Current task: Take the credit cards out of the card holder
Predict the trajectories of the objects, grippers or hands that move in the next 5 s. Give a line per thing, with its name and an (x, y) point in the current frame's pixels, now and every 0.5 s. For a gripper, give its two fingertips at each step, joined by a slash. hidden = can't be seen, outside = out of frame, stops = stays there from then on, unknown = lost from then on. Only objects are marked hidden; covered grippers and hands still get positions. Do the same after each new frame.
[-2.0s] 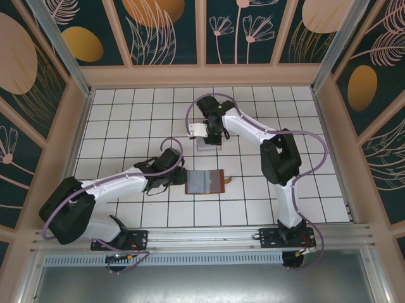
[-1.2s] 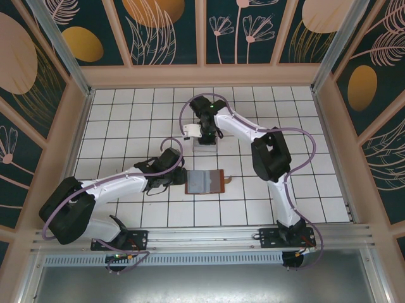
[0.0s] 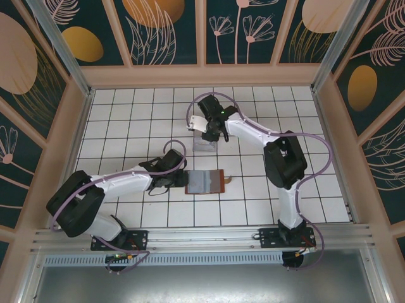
brown leather card holder: (204, 182) (204, 182) (204, 182) (204, 182) (204, 182) (204, 182) (204, 182) (206, 182) (212, 182) stops
robot's left gripper: (181, 175)/(188, 175) (186, 176)/(191, 176) (184, 172)/(189, 172) (172, 164)/(177, 163) (172, 164)/(178, 163) (172, 164)/(178, 164) (173, 166)/(178, 165) (174, 167)/(180, 166) (175, 165)/(181, 165) (184, 165)/(189, 165) (190, 169)/(195, 169)
robot's right gripper: (206, 135)/(207, 130) (210, 138)/(211, 136) (206, 147)/(207, 146) (191, 173)/(194, 173) (185, 179)/(190, 180) (185, 179)/(190, 180) (189, 179)/(195, 179) (199, 181)/(206, 181) (205, 180)/(214, 179) (218, 184)/(226, 184) (223, 181)/(230, 181)

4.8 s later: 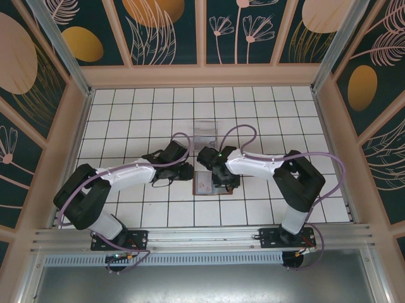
robot's left gripper: (189, 169)/(194, 169) (195, 172)/(200, 172) (196, 176)/(201, 176) (196, 176)/(200, 176) (196, 176)/(200, 176) (195, 176)/(200, 176) (196, 175)/(201, 175) stops
robot's right gripper: (222, 184)/(230, 184) (215, 176)/(219, 176) (206, 176)/(208, 177) (204, 180)/(209, 181) (205, 180)/(211, 181) (206, 180)/(212, 181) (206, 179)/(212, 180) (207, 180)/(213, 180) stops

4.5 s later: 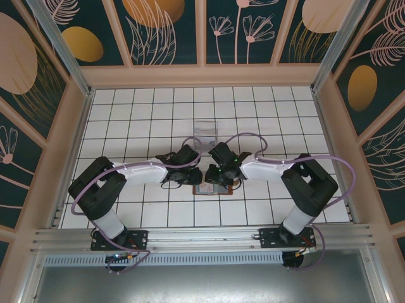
pale pink credit card: (206, 182) (207, 182) (207, 182) (207, 182) (214, 181) (218, 178) (219, 169) (220, 160) (218, 149) (211, 142) (206, 134)
robot's left gripper: (198, 175)/(203, 175) (199, 175)/(203, 175) (199, 175)/(203, 175) (198, 175)/(202, 175) (196, 176)/(200, 176) (193, 176)/(199, 176) (191, 174)/(197, 174) (190, 172)/(196, 171) (181, 170)/(188, 169) (180, 168)/(186, 167) (180, 167)/(187, 166)
robot's right gripper: (207, 180)/(212, 181) (209, 181)/(212, 182) (212, 182)/(212, 182) (212, 180)/(212, 181) (218, 179)/(218, 179) (222, 177)/(222, 177) (221, 167)/(221, 167) (224, 159)/(225, 159) (219, 149)/(219, 149) (212, 142)/(213, 141) (208, 132)/(208, 132)

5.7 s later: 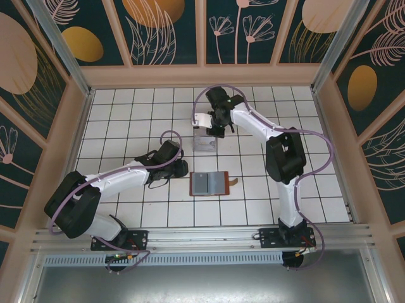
robot's right gripper: (208, 131)/(208, 131) (209, 133)/(208, 133) (208, 131)/(207, 126) (206, 124)/(206, 119) (205, 135)/(205, 129) (205, 135)/(205, 128) (204, 140)/(204, 133) (206, 137)/(206, 130) (206, 127)/(207, 119) stops

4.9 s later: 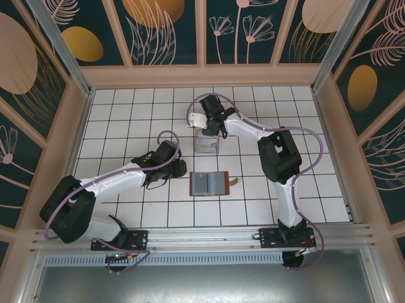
robot's left gripper: (179, 163)/(185, 163) (179, 163)/(185, 162) (181, 159)/(188, 159) (178, 156)/(185, 155) (171, 153)/(178, 152) (171, 153)/(178, 152) (172, 153)/(178, 153) (173, 154)/(179, 153) (174, 153)/(180, 153) (177, 153)/(183, 153) (187, 159)/(193, 158)
robot's right gripper: (206, 128)/(207, 121) (203, 124)/(206, 118) (206, 135)/(209, 134) (201, 162)/(205, 163) (190, 177)/(195, 178) (189, 183)/(195, 184) (191, 183)/(198, 184) (198, 184)/(206, 184) (202, 182)/(211, 181) (210, 183)/(220, 182) (219, 185)/(229, 185)

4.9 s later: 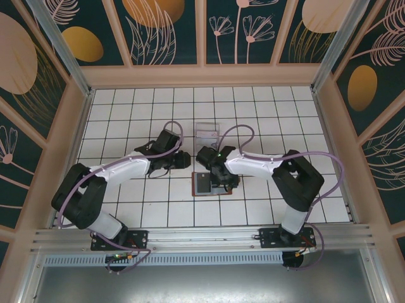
robot's left gripper: (184, 157)/(190, 156) (191, 162)/(198, 162) (193, 167)/(199, 167) (192, 172)/(197, 171) (191, 175)/(196, 175) stops
robot's right gripper: (219, 185)/(229, 184) (220, 186)/(230, 187) (216, 186)/(224, 187) (210, 177)/(218, 179) (199, 177)/(204, 178) (197, 179)/(203, 180) stops

